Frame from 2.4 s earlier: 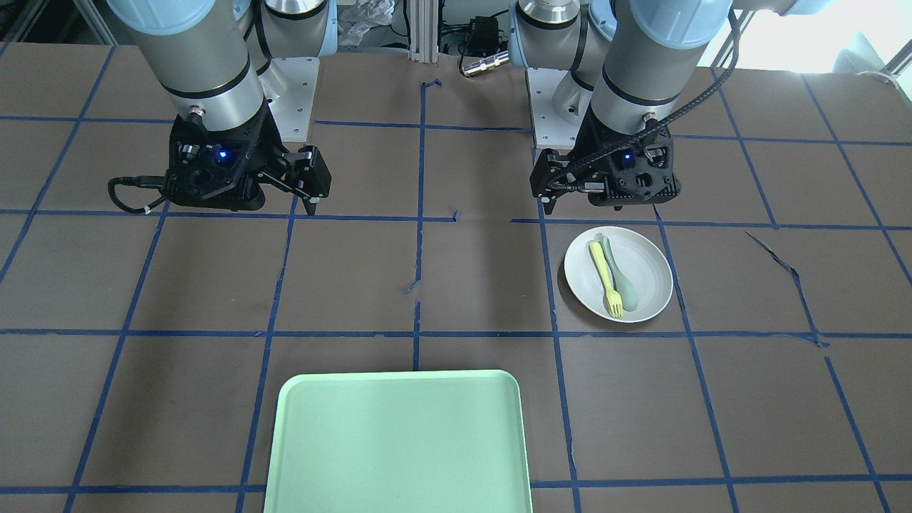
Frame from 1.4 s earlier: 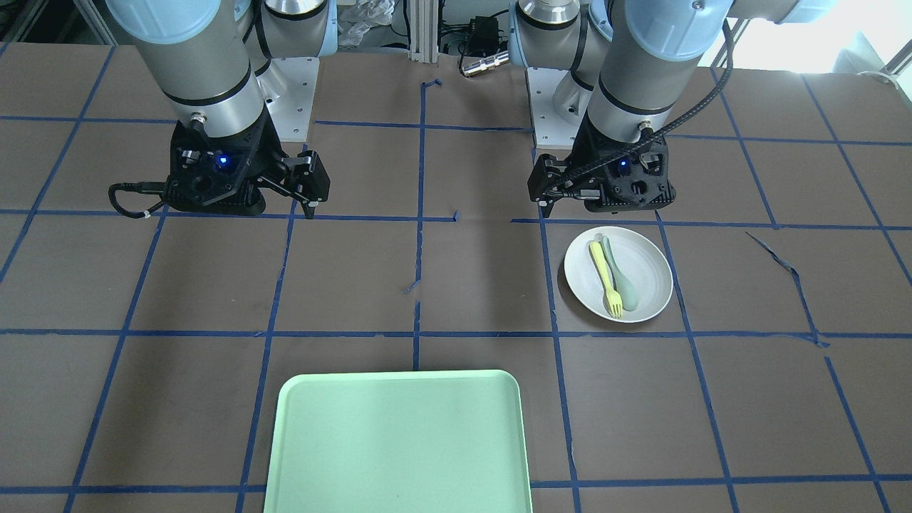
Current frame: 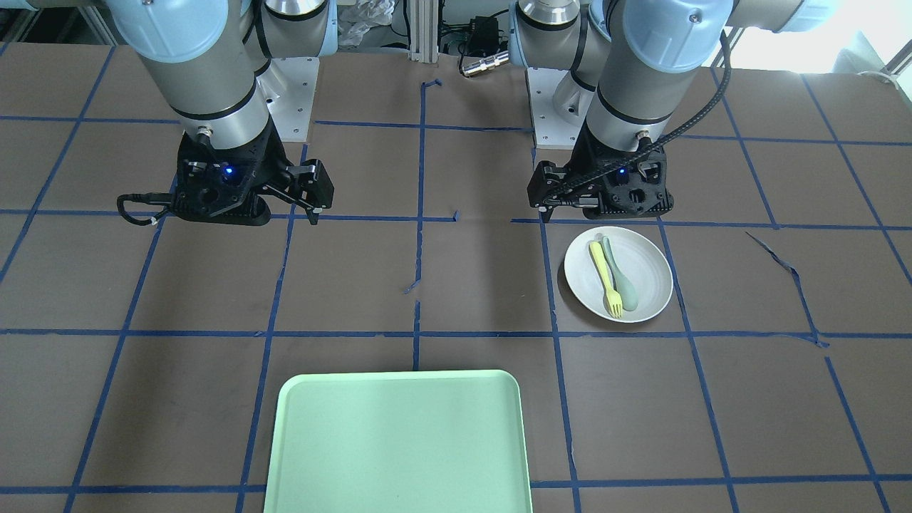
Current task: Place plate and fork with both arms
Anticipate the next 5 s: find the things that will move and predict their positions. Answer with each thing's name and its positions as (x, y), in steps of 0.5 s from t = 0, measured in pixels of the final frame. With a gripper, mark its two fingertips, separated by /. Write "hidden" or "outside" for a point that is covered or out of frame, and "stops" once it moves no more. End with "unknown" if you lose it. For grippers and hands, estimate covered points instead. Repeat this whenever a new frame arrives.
white round plate: (618, 274) (618, 274) (618, 274) (618, 274) (618, 274) (618, 274) (624, 275) (634, 277) (645, 279) (616, 311) (536, 382)
yellow plastic fork: (606, 278) (606, 278) (606, 278) (606, 278) (606, 278) (606, 278) (610, 279) (619, 282) (628, 285) (598, 317) (518, 388)
pale green spoon: (620, 275) (620, 275) (620, 275) (620, 275) (620, 275) (620, 275) (625, 276) (634, 278) (644, 281) (616, 312) (537, 381)
robot's left gripper: (604, 215)/(543, 220) (603, 211)/(542, 215) (612, 218)/(551, 223) (666, 235)/(612, 246) (698, 256)/(654, 263) (678, 265)/(643, 266) (663, 264)/(635, 264) (654, 266)/(650, 266) (681, 268)/(679, 268) (685, 285)/(682, 285) (612, 357)/(610, 357)
robot's right gripper: (312, 221)/(244, 216) (313, 221)/(245, 216) (312, 222)/(245, 217) (317, 228)/(251, 225) (319, 234)/(254, 231) (320, 239)/(255, 236) (320, 240)/(255, 237) (320, 241)/(255, 238) (320, 246)/(255, 243) stops

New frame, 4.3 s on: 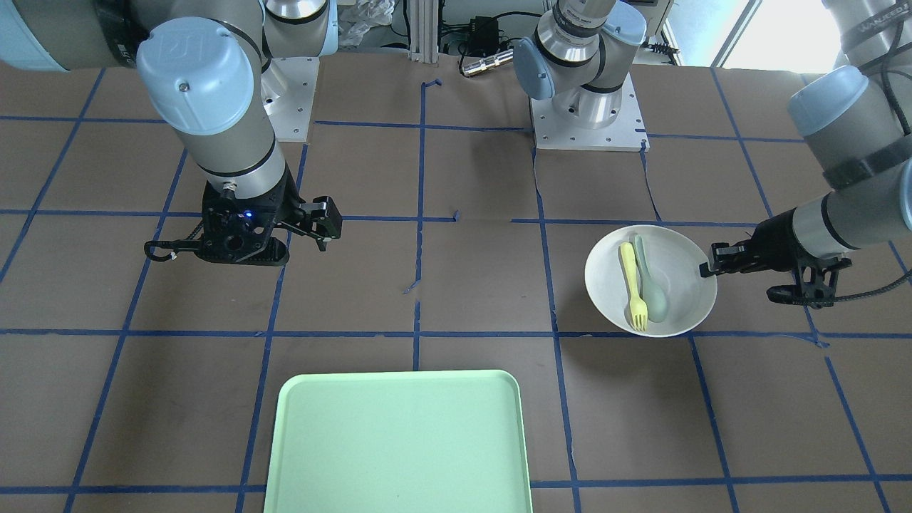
white round plate: (651, 281) (571, 352) (490, 423) (437, 455) (410, 451) (400, 448) (393, 446) stops
yellow plastic fork: (633, 286) (552, 357) (472, 428) (420, 461) (394, 458) (385, 455) (378, 451) stops
pale green spoon: (650, 282) (571, 351) (492, 421) (440, 452) (413, 448) (405, 444) (399, 440) stops
robot's left gripper: (694, 271)/(692, 271) (647, 320)/(645, 320) (557, 413)/(555, 413) (488, 458)/(486, 458) (470, 449)/(468, 449) (457, 442)/(454, 442) (469, 449)/(440, 445) (554, 394)/(495, 388) (625, 300)/(559, 297) (645, 284)/(581, 284) (640, 281)/(577, 281)
robot's right gripper: (320, 246)/(255, 244) (319, 246)/(254, 243) (312, 242)/(246, 242) (312, 241)/(246, 240) (313, 241)/(247, 241) (312, 243)/(246, 243) (313, 248)/(246, 248) (318, 301)/(249, 301) (326, 381)/(261, 380) (346, 424)/(310, 426) (366, 431)/(338, 433)

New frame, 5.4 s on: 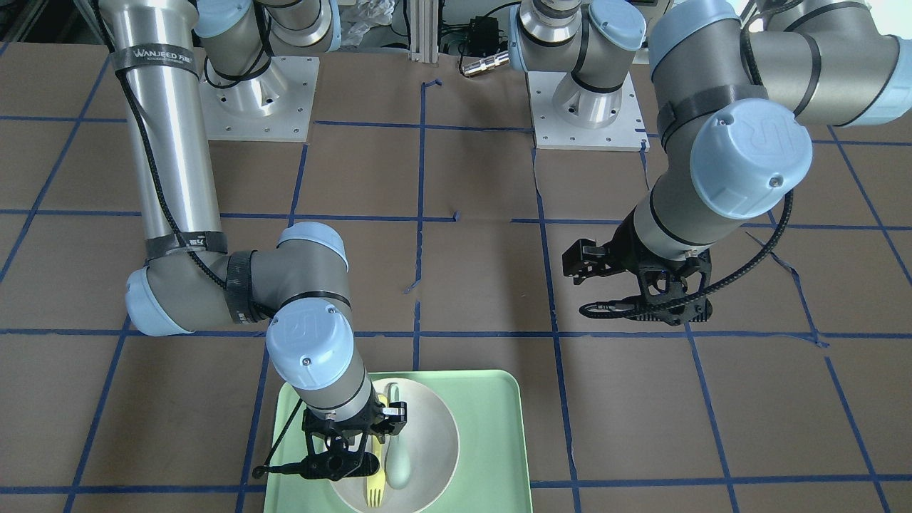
yellow plastic fork: (376, 450) (376, 450) (376, 451) (369, 455) (362, 460) (347, 462) (326, 462) (312, 462) stops
robot's left gripper: (637, 279)/(575, 279) (636, 278)/(574, 277) (636, 277)/(574, 277) (634, 274)/(572, 274) (635, 274)/(574, 273) (638, 274)/(576, 273) (637, 273)/(576, 273) (637, 274)/(575, 274) (639, 273)/(576, 273) (646, 256)/(582, 259) (646, 253)/(581, 257)
robot's right gripper: (380, 437)/(352, 440) (383, 439)/(356, 441) (383, 439)/(357, 441) (375, 441)/(365, 442) (373, 446)/(362, 446) (328, 456)/(317, 457) (315, 454)/(305, 455) (326, 449)/(287, 453) (303, 406)/(237, 410) (287, 287)/(212, 288) (294, 221)/(220, 219)

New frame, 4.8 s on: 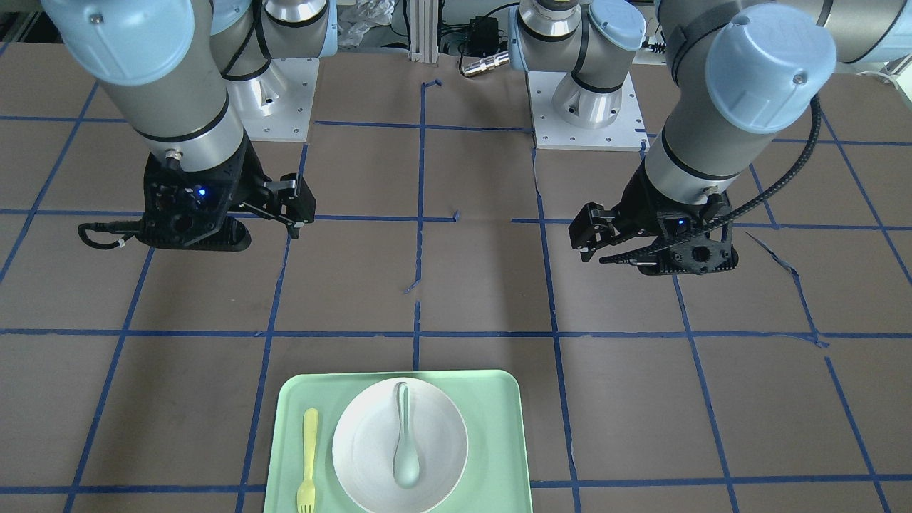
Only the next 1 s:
robot's right gripper: (293, 235)/(219, 233) (295, 215)/(220, 213) (300, 214)/(225, 212)

